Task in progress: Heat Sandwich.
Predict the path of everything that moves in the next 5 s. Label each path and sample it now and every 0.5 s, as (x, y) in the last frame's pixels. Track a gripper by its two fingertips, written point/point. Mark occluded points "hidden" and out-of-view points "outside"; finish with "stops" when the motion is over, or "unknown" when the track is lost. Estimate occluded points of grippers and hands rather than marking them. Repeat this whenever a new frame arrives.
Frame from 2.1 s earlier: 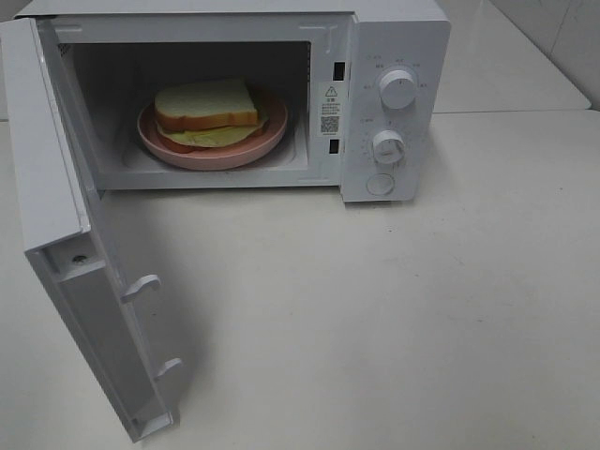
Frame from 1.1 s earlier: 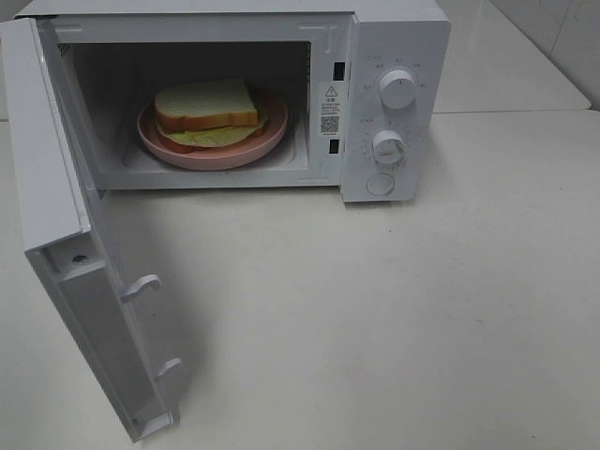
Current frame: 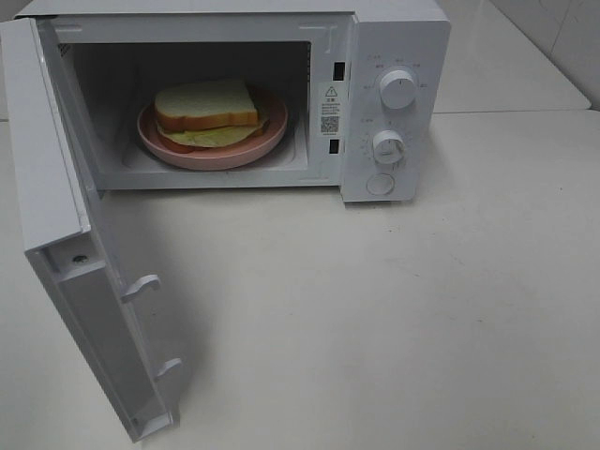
white microwave door: (82, 223) (82, 223) (82, 223) (84, 222) (87, 221) (90, 220) (164, 165) (189, 116) (189, 121) (189, 117) (189, 114)
left gripper: outside outside outside outside outside (24, 129)/(27, 143) (99, 130)/(103, 143) (166, 117)/(171, 130) (235, 96)/(240, 108) (271, 62)/(276, 74) (312, 57)/(317, 69)

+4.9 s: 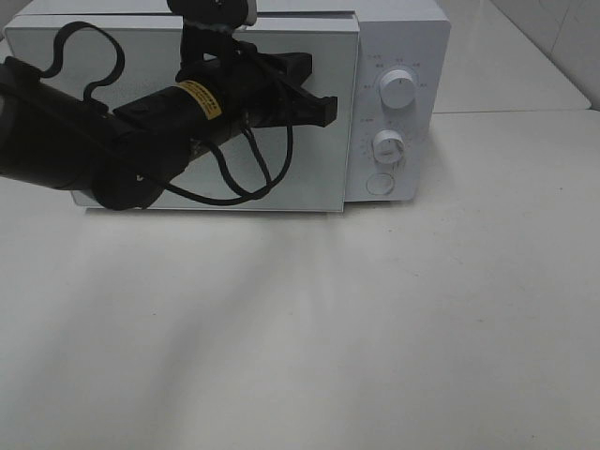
left gripper: (307, 57)/(311, 69) (335, 56)/(339, 67) (322, 65)/(327, 76) (310, 131)/(322, 138) (275, 210)/(285, 218) (212, 251)/(222, 260) outside outside outside outside outside

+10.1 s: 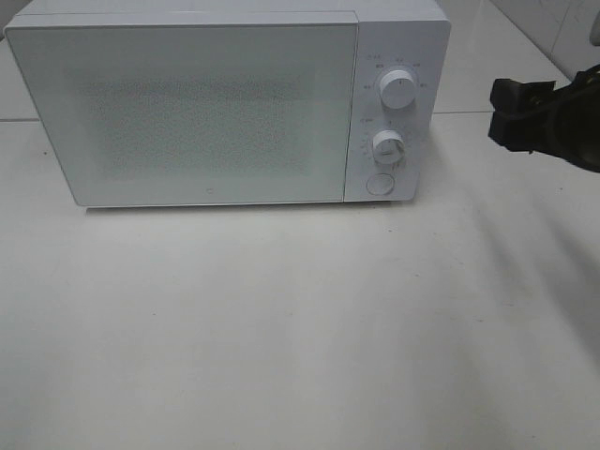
right gripper: (492, 96)/(500, 82) (441, 123)/(449, 112) (398, 160)/(408, 152) (391, 169)/(402, 164) (374, 170)/(425, 166) (369, 147)/(425, 146) (363, 139)/(416, 139) (356, 144)/(409, 144) (372, 143)/(404, 146) (373, 143)/(404, 148) (379, 136)/(398, 157)

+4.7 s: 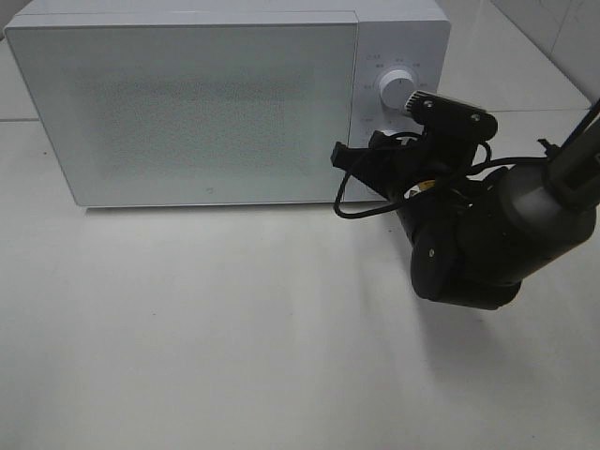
right gripper: (375, 139)/(402, 153) (382, 134)/(395, 160) (390, 132)/(387, 162) (397, 134)/(382, 161) (397, 133)/(382, 160) (396, 126)/(381, 165) (395, 119)/(381, 170) (393, 113)/(382, 178) (360, 154)/(351, 199) (336, 204)/(328, 233) (357, 291)/(356, 314)

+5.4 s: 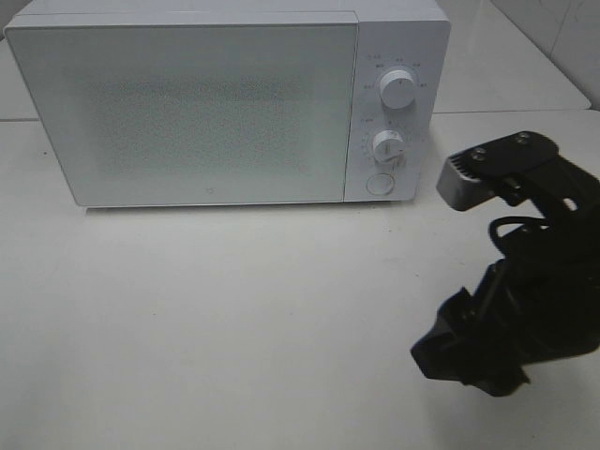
right gripper: (414, 351)/(425, 371) outside outside outside outside outside outside outside outside (535, 105)/(542, 89) (516, 134)/(523, 119)

